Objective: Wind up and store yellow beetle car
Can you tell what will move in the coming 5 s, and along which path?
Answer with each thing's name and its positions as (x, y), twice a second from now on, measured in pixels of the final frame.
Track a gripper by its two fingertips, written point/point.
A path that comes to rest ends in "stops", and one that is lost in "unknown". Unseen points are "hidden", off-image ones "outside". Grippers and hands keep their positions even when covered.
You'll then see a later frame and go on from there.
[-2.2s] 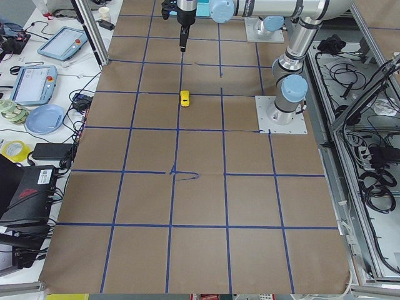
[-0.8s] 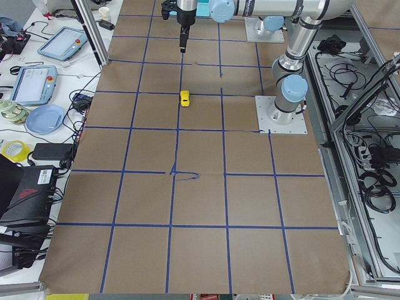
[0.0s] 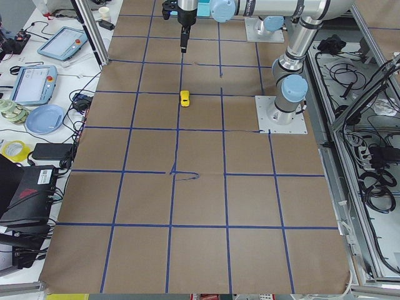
robot's left gripper: (184, 53)/(186, 41) (183, 53)/(186, 41) (181, 56)/(186, 44) (175, 64)/(186, 55) (176, 77)/(190, 73) (180, 91)/(194, 90) (178, 95)/(190, 96) (178, 96)/(189, 97) (178, 98)/(188, 98) stops

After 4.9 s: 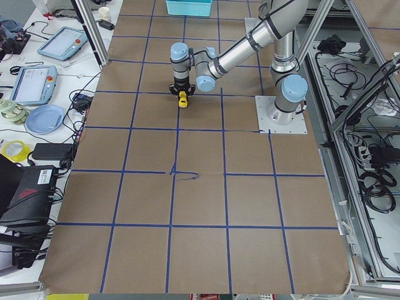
yellow beetle toy car: (183, 99) (183, 101) (182, 102) (182, 105) (181, 107) (182, 111) (182, 113) (182, 113) (182, 114) hidden hidden
robot's left gripper: (180, 99)/(187, 99) (180, 101)/(187, 101) (179, 102)/(186, 102) (178, 106)/(186, 105) (179, 108)/(186, 107) (179, 112)/(186, 111) (179, 114)/(186, 114) (178, 114)/(186, 114) (178, 114)/(186, 113) (173, 111)/(189, 111) (172, 110)/(189, 110)

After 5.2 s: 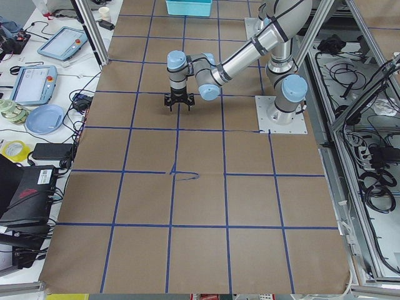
yellow beetle toy car: hidden hidden hidden (186, 32) hidden hidden hidden (186, 31) (184, 29) (181, 27) (179, 26)
robot's left gripper: (172, 110)/(189, 110) (172, 108)/(188, 107) (169, 93)/(183, 85) (176, 63)/(182, 51) (184, 53)/(184, 40) (184, 51)/(184, 39) (181, 51)/(182, 39) stops
robot's right gripper: outside outside outside (189, 3)/outside (192, 16)/(182, 9) (193, 20)/(182, 15) (191, 25)/(180, 21) (192, 30)/(180, 27) (193, 32)/(181, 30) (189, 32)/(183, 31) (184, 22)/(178, 21)

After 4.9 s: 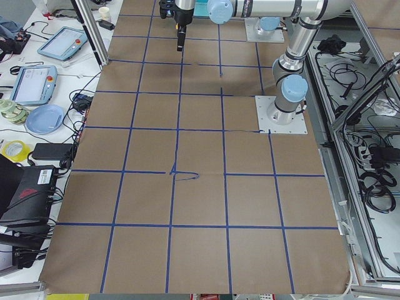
robot's right gripper: (185, 26)/(179, 25) (180, 0)/outside outside outside outside/(189, 0) (197, 3)/(191, 4) outside outside outside outside outside

